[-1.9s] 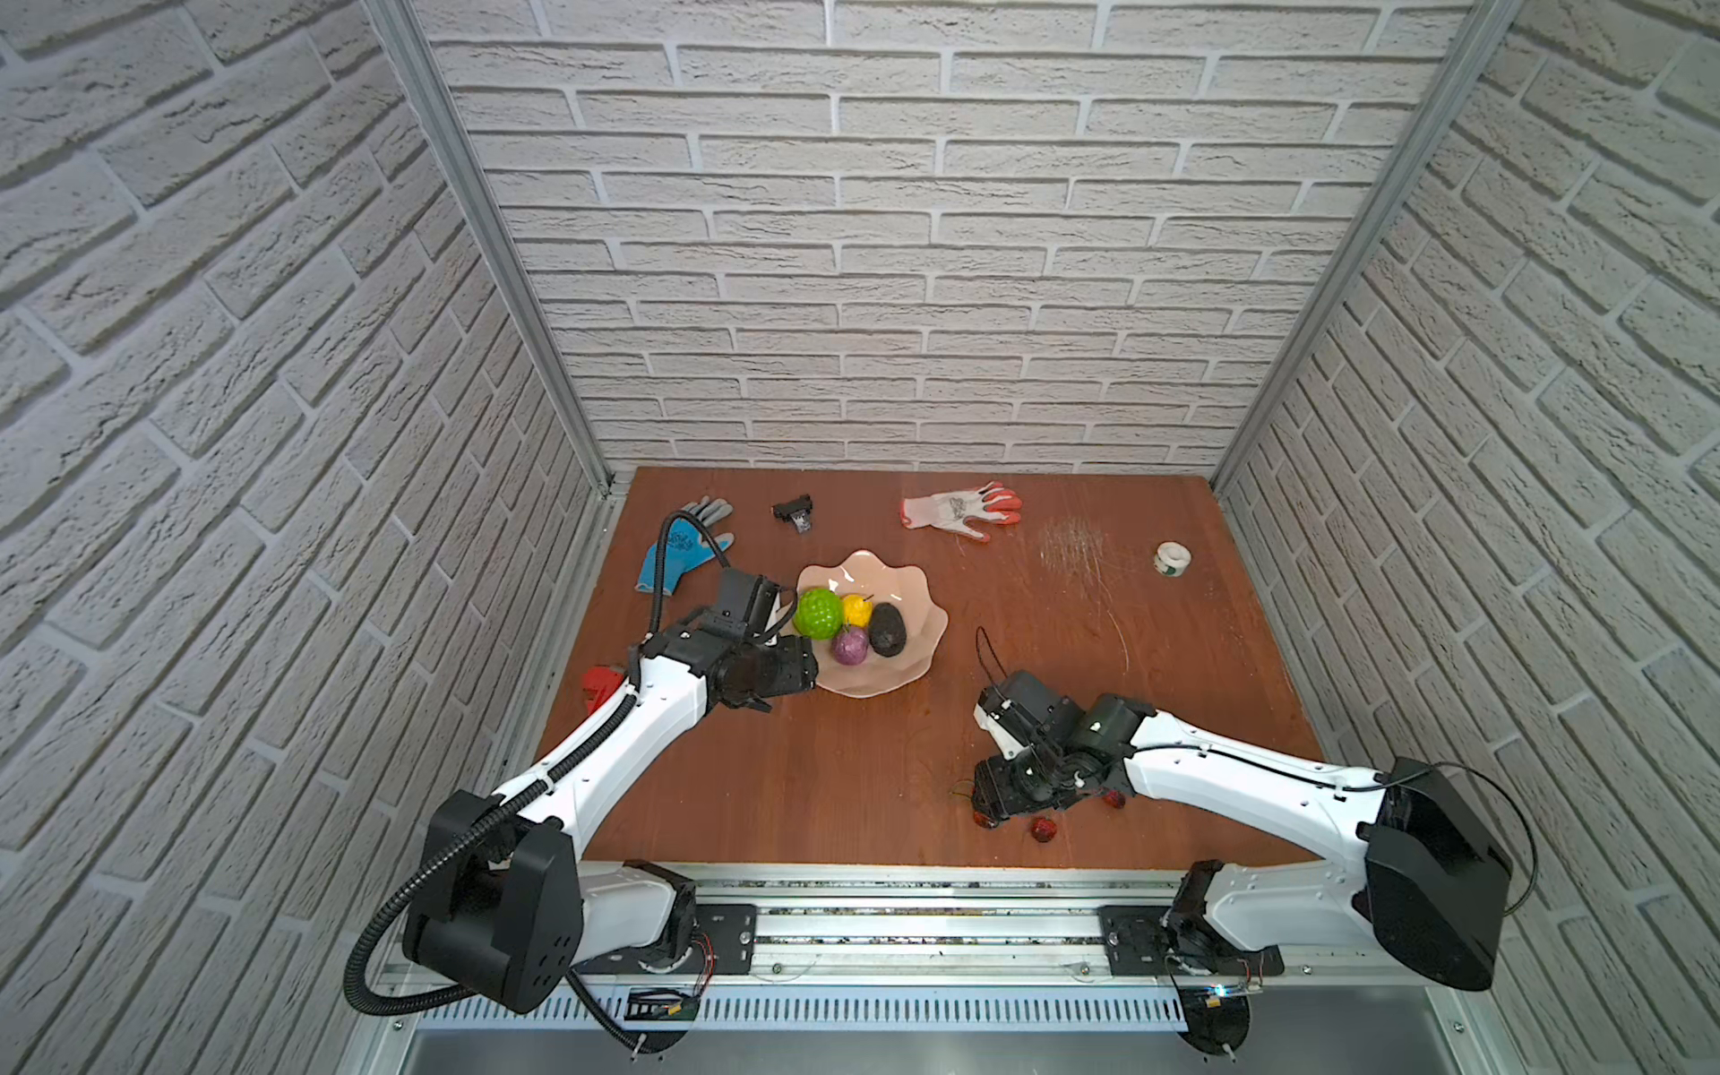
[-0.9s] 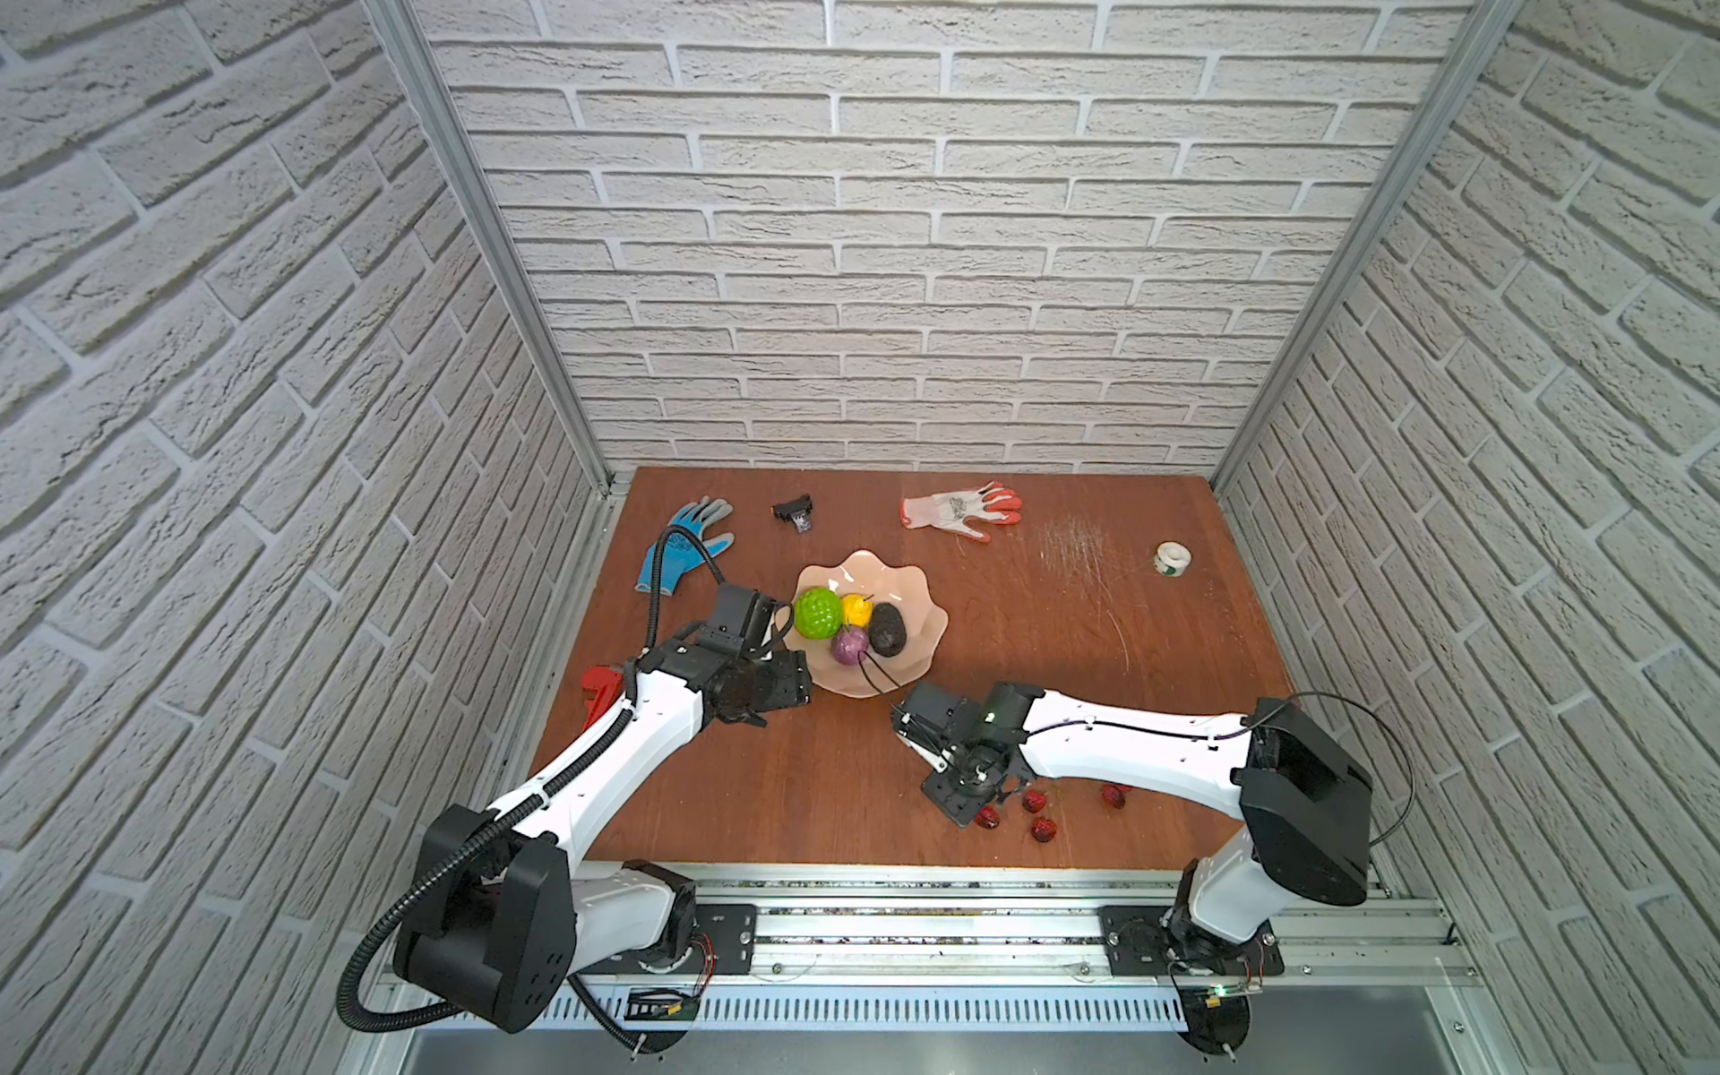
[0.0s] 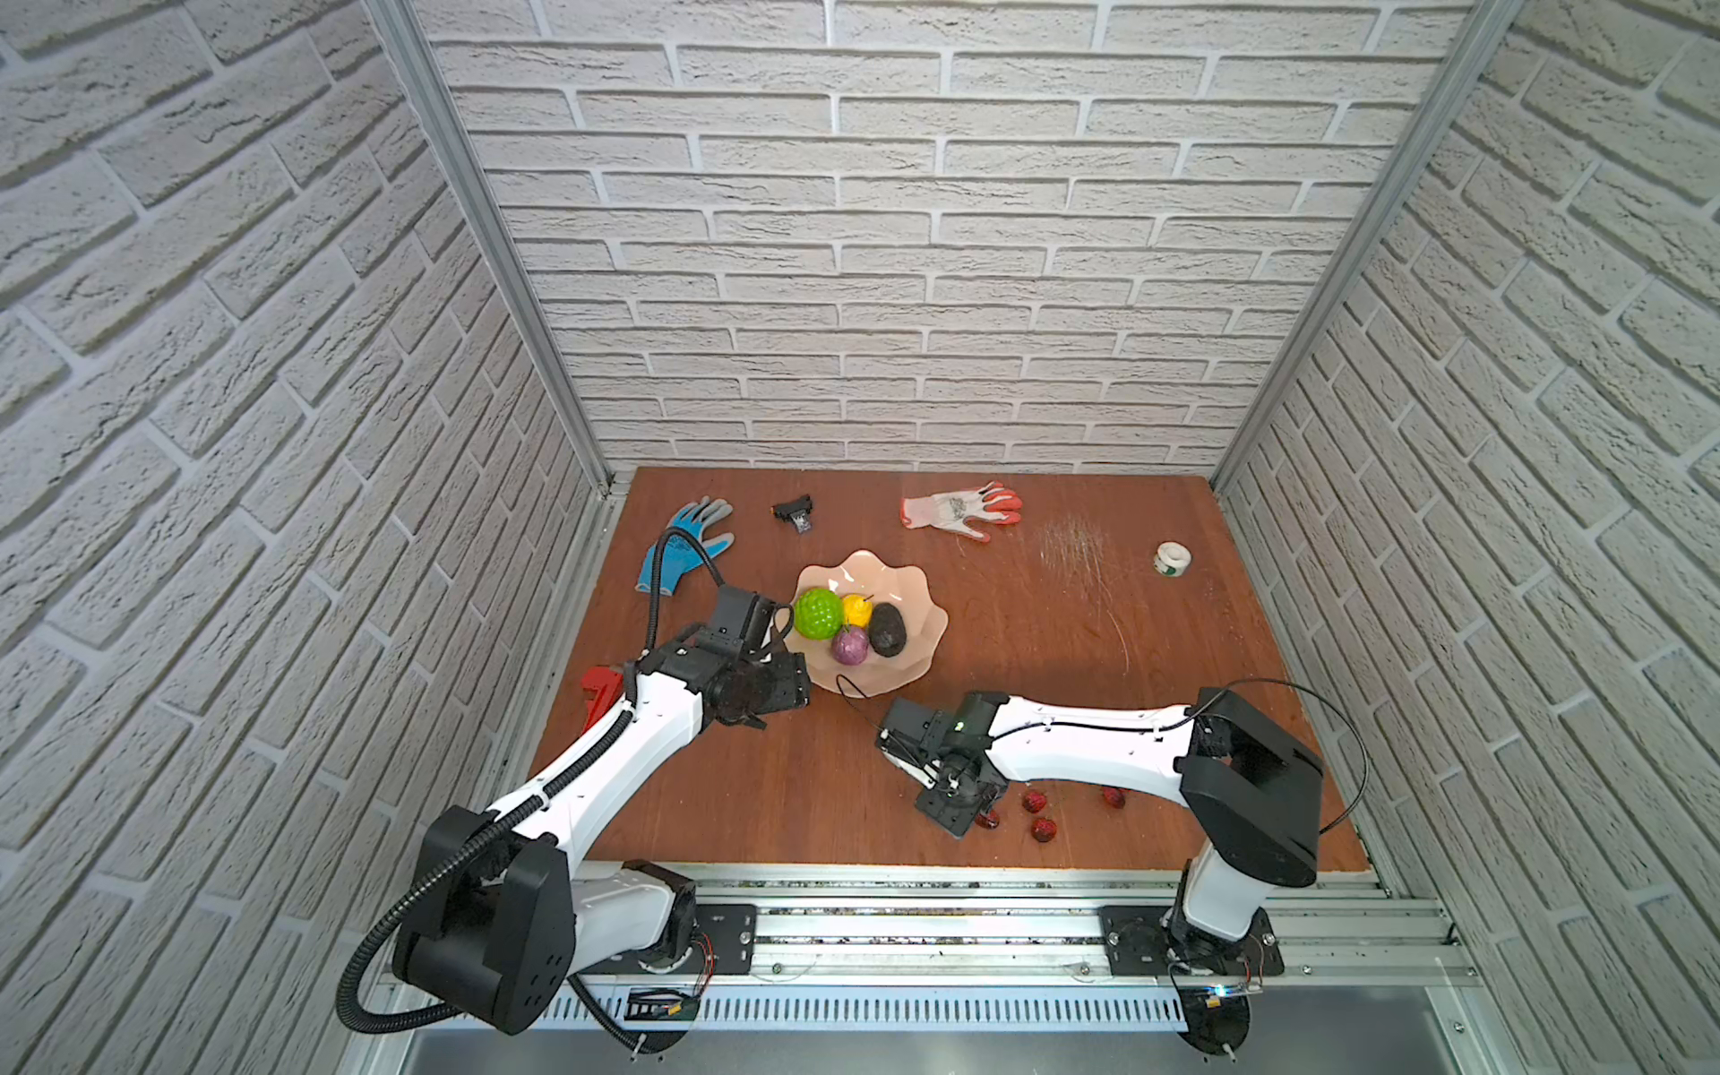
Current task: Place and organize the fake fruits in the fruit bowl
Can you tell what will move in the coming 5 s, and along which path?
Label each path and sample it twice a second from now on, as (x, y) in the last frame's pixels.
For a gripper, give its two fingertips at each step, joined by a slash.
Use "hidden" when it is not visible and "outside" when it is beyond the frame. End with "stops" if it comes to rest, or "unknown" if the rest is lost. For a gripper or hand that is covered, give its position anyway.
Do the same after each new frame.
red cherry pair: (986, 804) (986, 804) (986, 804) (986, 804) (986, 804) (986, 804) (986, 807) (980, 818) (960, 784) (927, 689) (892, 663)
right gripper: (933, 812)/(962, 830) (933, 812)/(962, 830) (935, 812)/(962, 830) (923, 799)/(950, 818) (927, 798)/(954, 817) (940, 809)/(962, 821) (945, 812)/(965, 822) (945, 810)/(964, 821) (934, 778)/(952, 789) (914, 683)/(927, 694) (881, 652)/(892, 660)

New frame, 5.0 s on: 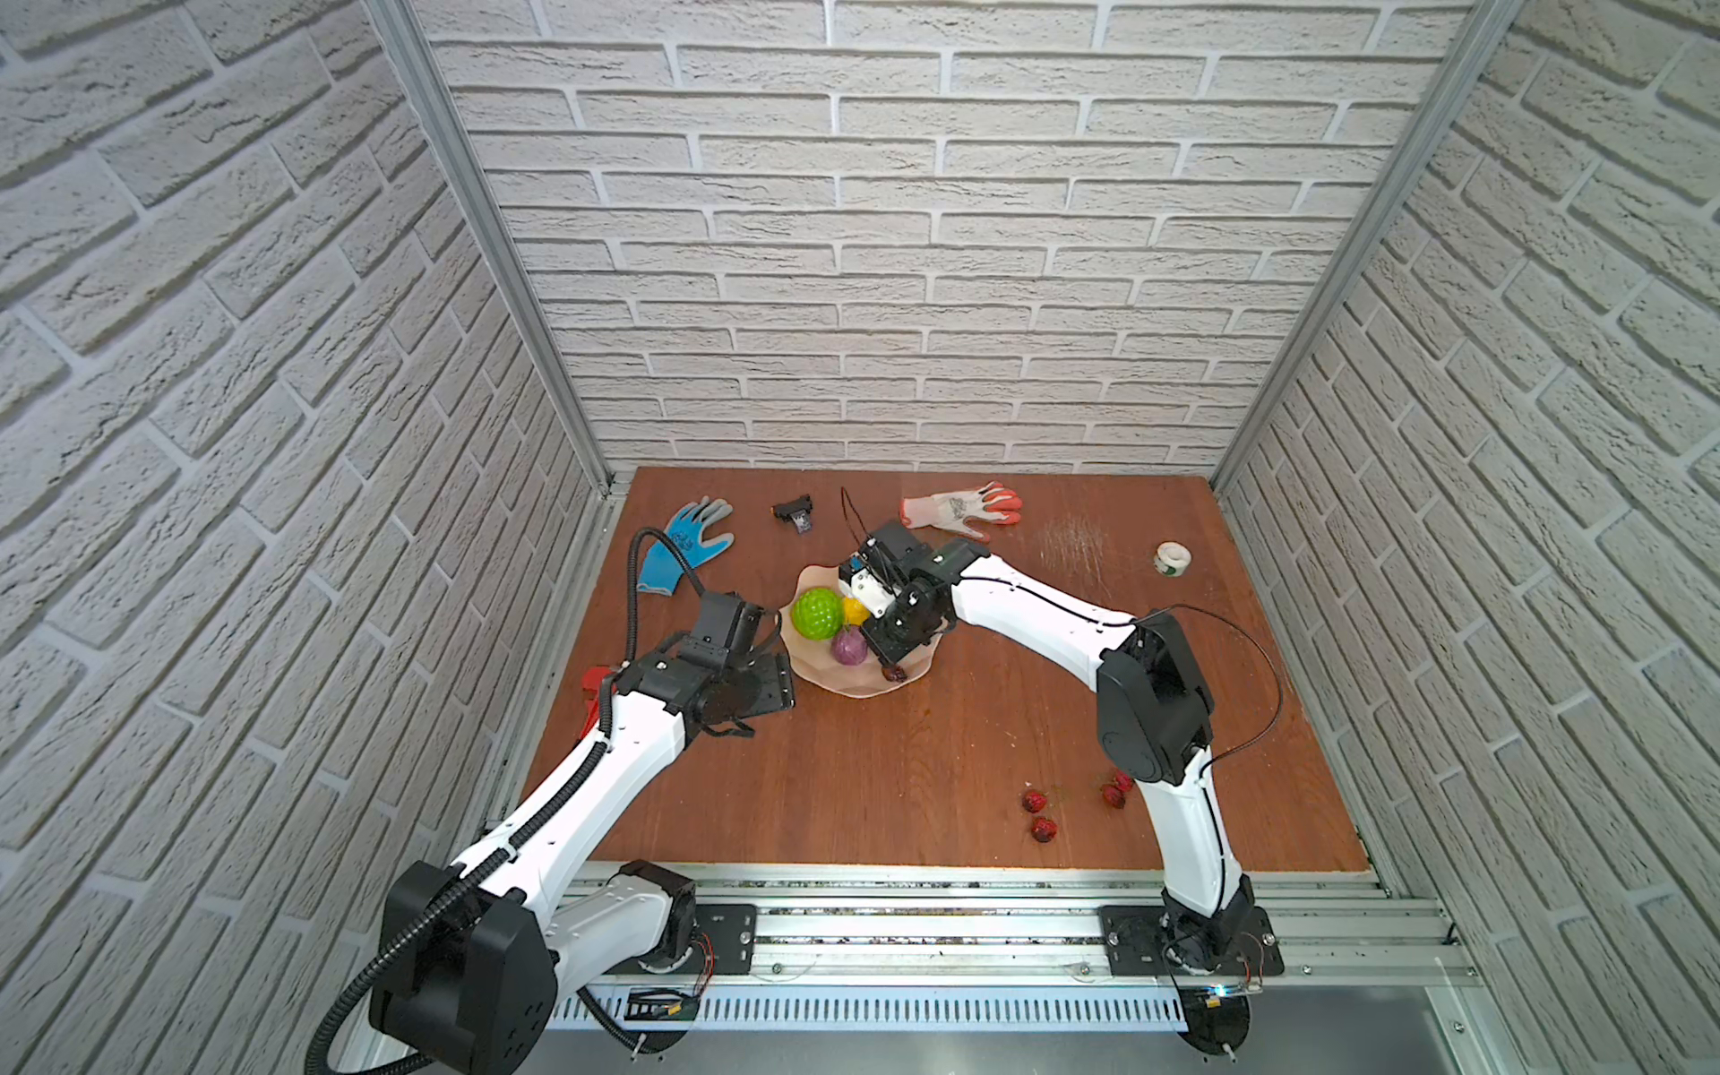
left gripper: (793, 699)/(790, 675) (795, 694)/(792, 670) (795, 689)/(793, 665) (795, 682)/(793, 657) (812, 677)/(809, 653) (865, 701)/(871, 677) stops
right gripper: (881, 653)/(892, 661) (877, 637)/(890, 648) (872, 632)/(892, 647) (875, 614)/(899, 628) (924, 626)/(949, 648) (1010, 712)/(1029, 736) (1024, 772)/(1041, 796) (1041, 792)/(1052, 820) stops

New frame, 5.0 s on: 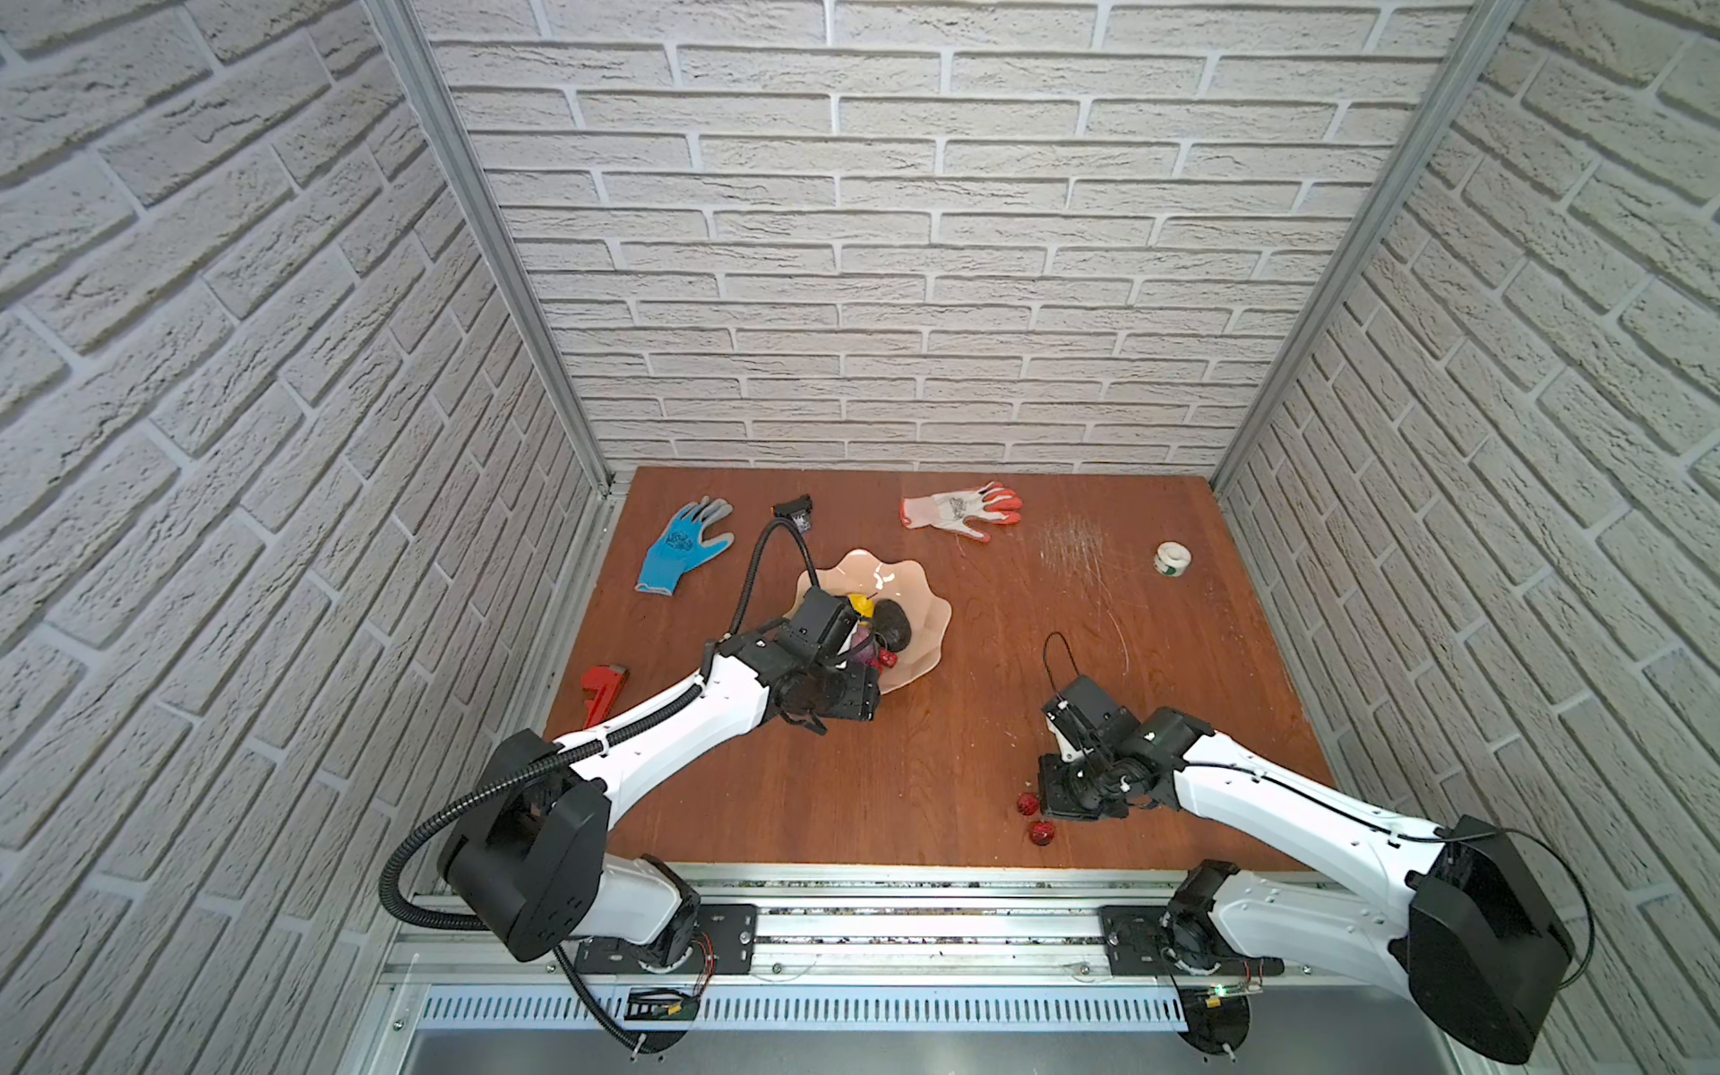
red cherry pair: (1035, 817) (983, 720) (923, 646) (884, 627) (892, 637) (898, 646) stops
left gripper: (873, 709)/(879, 685) (855, 716)/(859, 690) (835, 720)/(837, 693) (822, 720)/(822, 693) (821, 720)/(821, 693) (821, 719)/(821, 692) (825, 715)/(825, 688) (830, 710)/(830, 684) (837, 703)/(837, 678) stops
right gripper: (1043, 801)/(1048, 814) (996, 702)/(1001, 715) (938, 627)/(945, 640) (898, 607)/(906, 618) (905, 612)/(915, 624) (916, 615)/(928, 629) (943, 611)/(957, 628) (970, 608)/(986, 626) (1022, 669)/(1035, 692) (1060, 726)/(1070, 751) (1068, 750)/(1079, 777)

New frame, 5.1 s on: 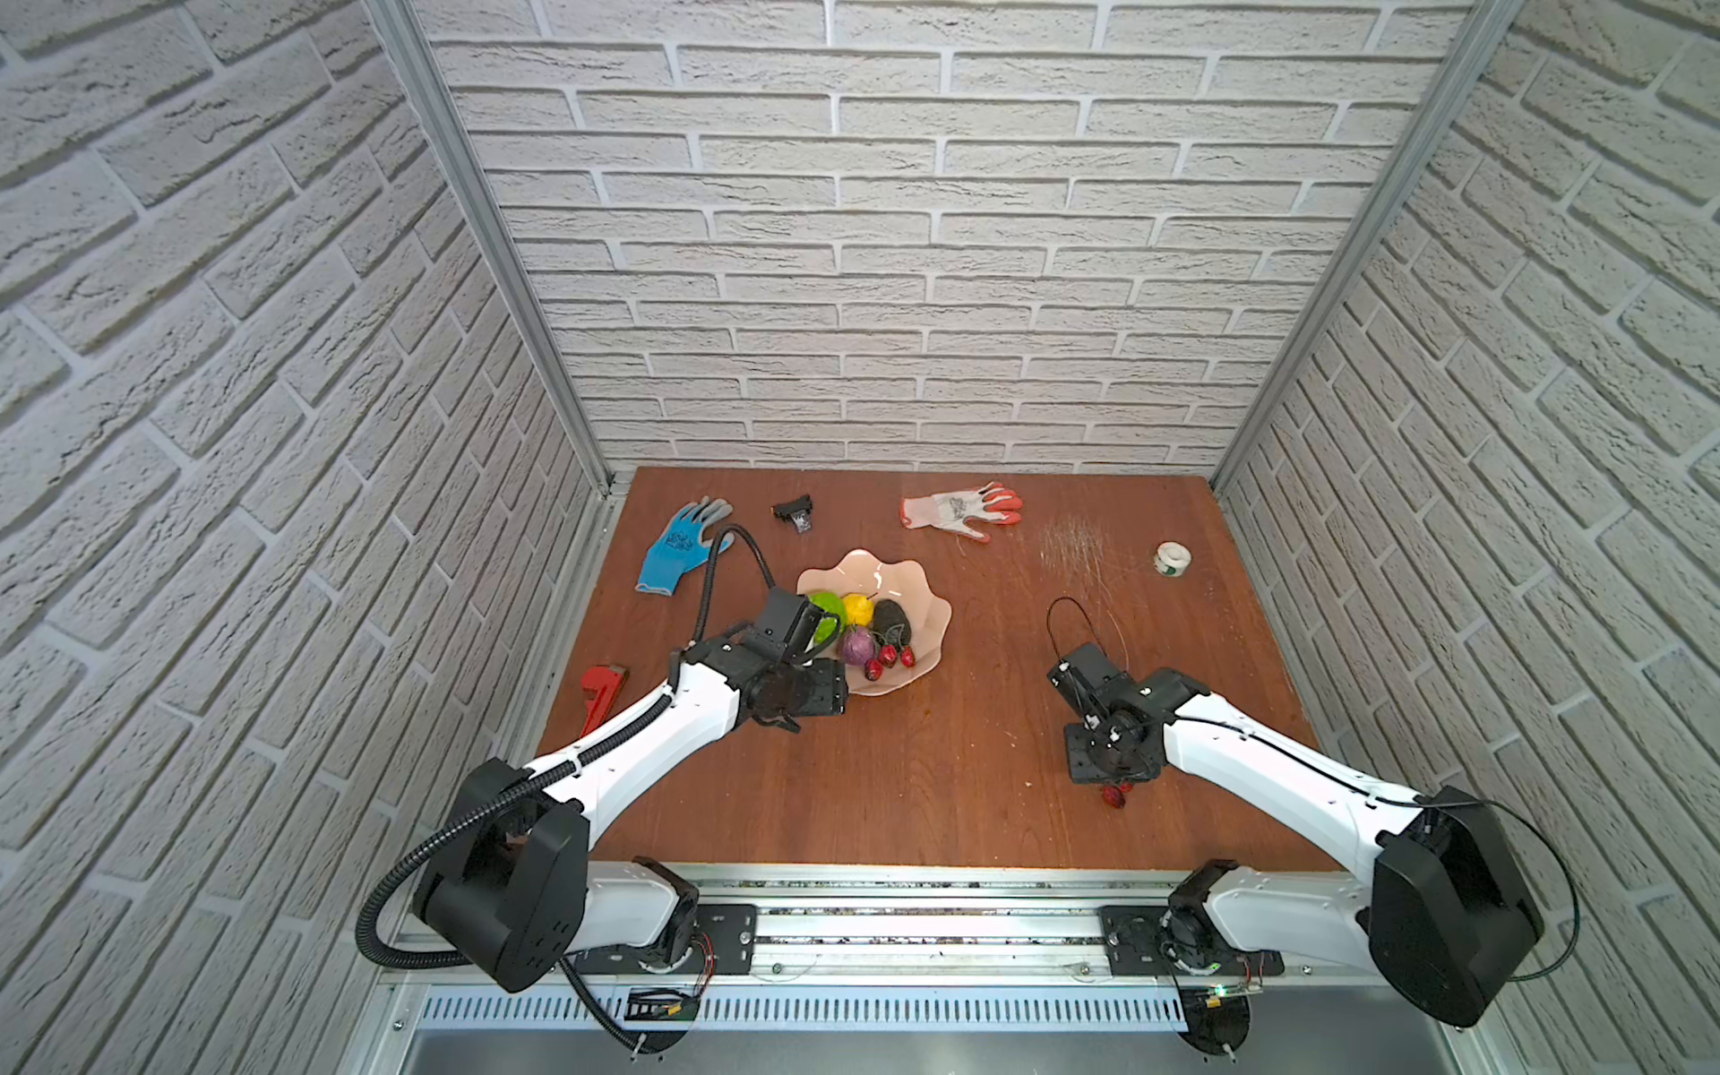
right gripper: (1070, 755)/(1080, 782) (1062, 766)/(1075, 787) (1063, 772)/(1079, 793) (1065, 778)/(1082, 798) (1067, 785)/(1086, 804) (1070, 793)/(1088, 814) (1078, 794)/(1092, 814) (1083, 799)/(1093, 815) (1081, 800)/(1089, 814) (1075, 791)/(1083, 805) (1069, 783)/(1077, 796)

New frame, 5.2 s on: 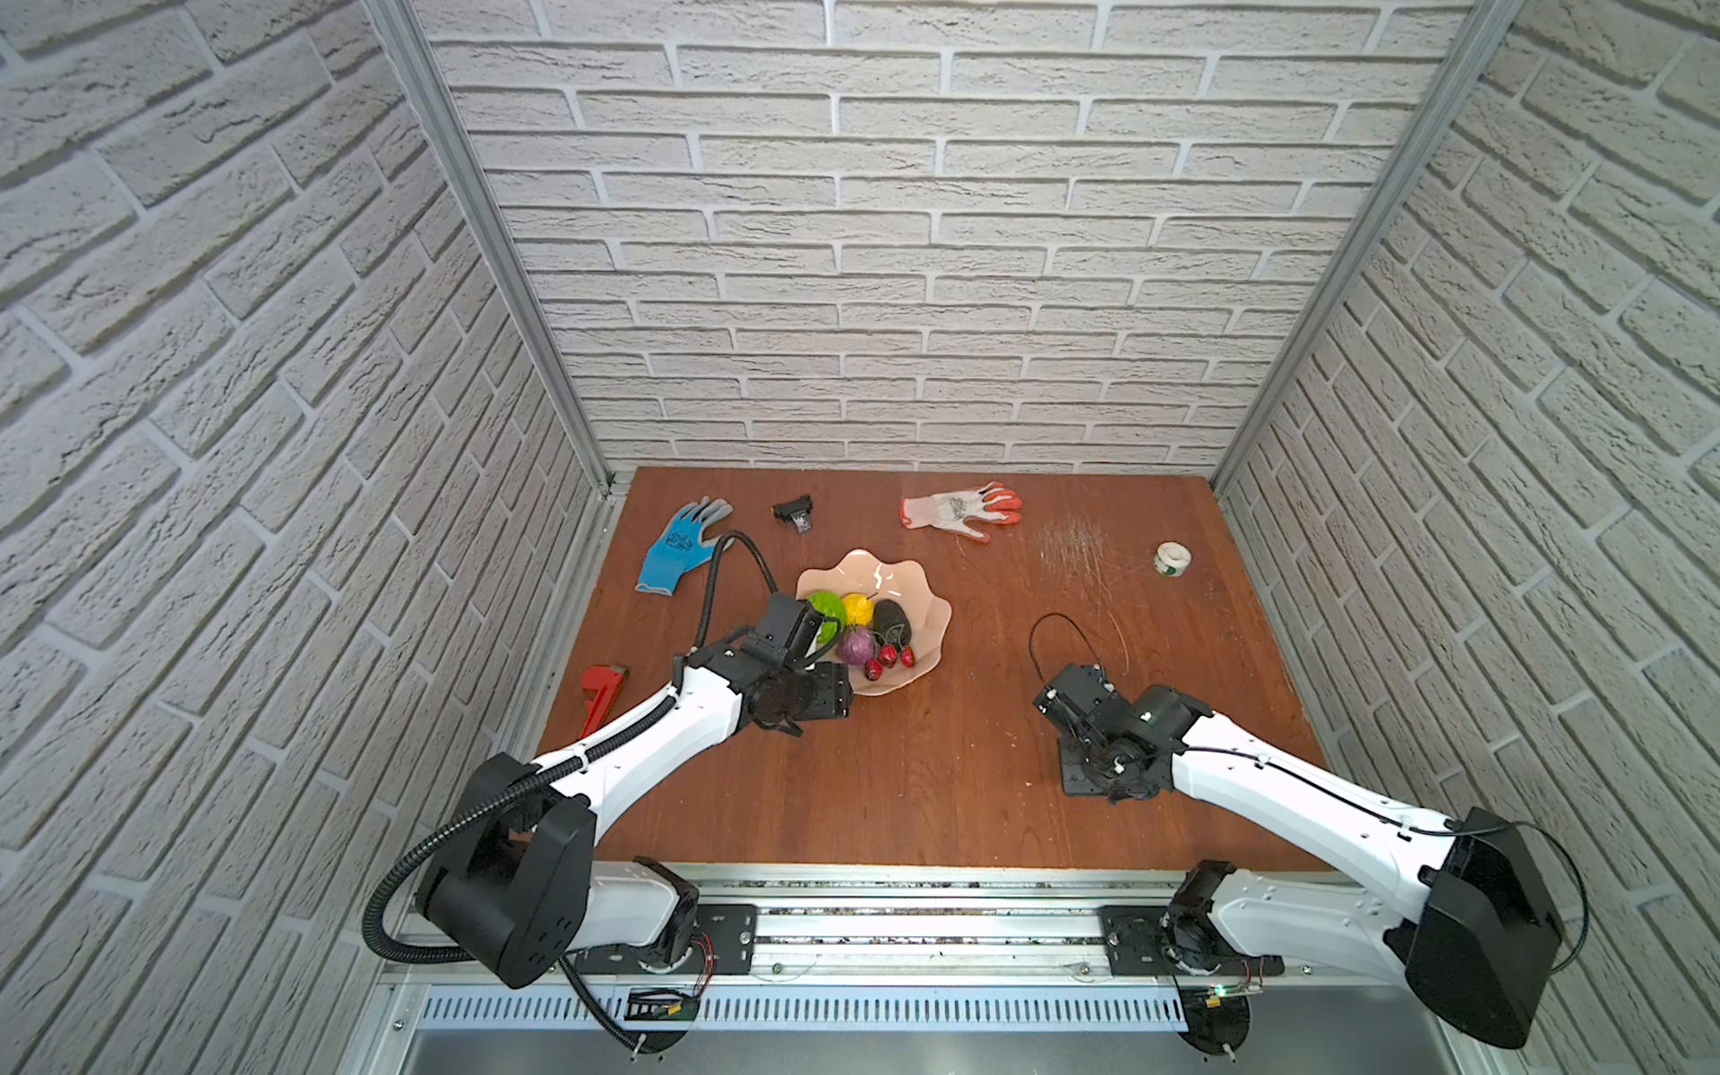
left gripper: (849, 707)/(849, 683) (844, 709)/(844, 685) (825, 717)/(825, 691) (816, 720)/(814, 693) (813, 721)/(811, 694) (812, 722)/(809, 695) (812, 714)/(809, 687) (805, 688)/(801, 659) (770, 668)/(766, 637) (736, 678)/(734, 650) (723, 673)/(720, 646)
right gripper: (1067, 779)/(1075, 793) (1024, 707)/(1032, 720) (932, 645)/(942, 655) (892, 625)/(903, 633) (890, 631)/(900, 639) (887, 633)/(900, 643) (889, 617)/(907, 634) (917, 593)/(934, 617) (998, 590)/(1009, 622) (1074, 624)/(1078, 655) (1080, 647)/(1083, 677)

